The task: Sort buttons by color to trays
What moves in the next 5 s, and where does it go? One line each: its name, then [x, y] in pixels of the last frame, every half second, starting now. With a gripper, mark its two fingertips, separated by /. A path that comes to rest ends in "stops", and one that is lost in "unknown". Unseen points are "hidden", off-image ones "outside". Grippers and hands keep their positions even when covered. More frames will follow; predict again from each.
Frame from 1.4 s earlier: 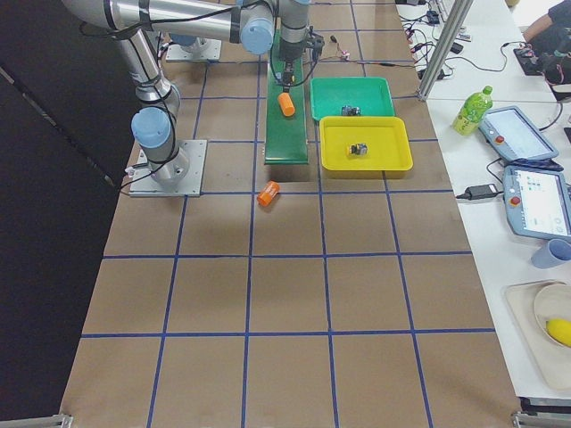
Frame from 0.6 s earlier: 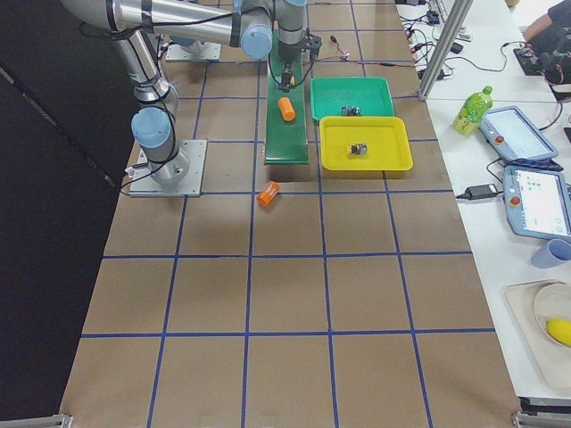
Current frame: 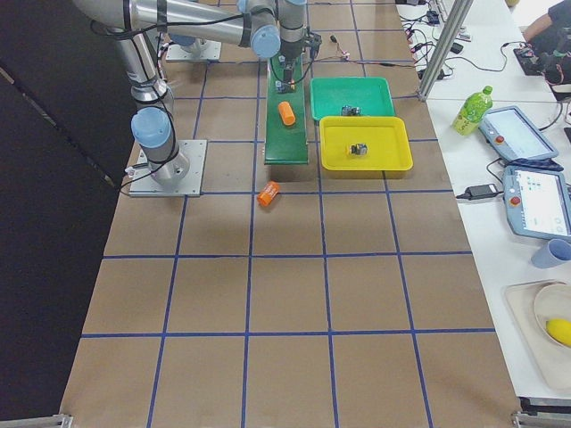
orange cylinder: [286, 113] [286, 116] [286, 120] [286, 123] [286, 127] [286, 130] [286, 133] [287, 137] [287, 141] [287, 145] [287, 149]
yellow push button: [285, 86] [285, 89] [285, 91] [290, 91] [300, 87] [316, 98] [338, 122] [354, 138] stops
green push button: hidden hidden hidden hidden [288, 73] hidden hidden hidden hidden [288, 86] [288, 89]
robot's right gripper: [291, 71]/[287, 88] [291, 71]/[289, 86] [285, 81]/[285, 96] [281, 91]/[281, 101] [285, 88]/[285, 95] [319, 97]/[320, 104] [351, 122]/[353, 128] [348, 115]/[353, 129] [324, 90]/[327, 105] [297, 68]/[297, 85] [291, 70]/[288, 88]

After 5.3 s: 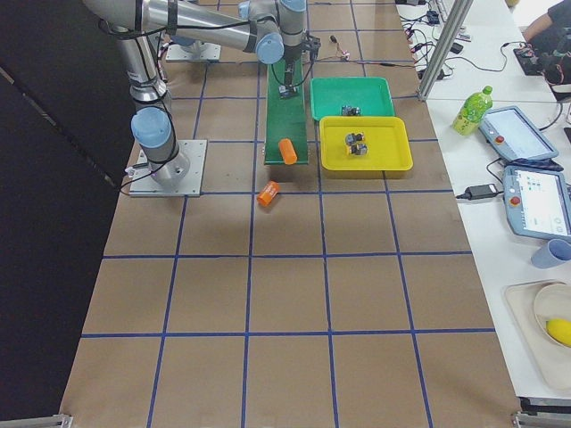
orange cylinder: [287, 152] [296, 171] [305, 190] stops
green push button: [288, 91] [288, 95] [288, 98] [291, 96] [294, 95] [297, 93] [334, 92] [361, 94] [362, 99] [362, 105] [362, 106]
robot's right gripper: [291, 72]/[288, 89] [289, 75]/[286, 92] [289, 81]/[286, 97] [287, 90]/[284, 105] [284, 99]/[282, 106] [302, 84]/[301, 91] [346, 79]/[346, 86] [358, 85]/[357, 95] [349, 72]/[348, 88] [321, 61]/[319, 76] [298, 62]/[294, 79]

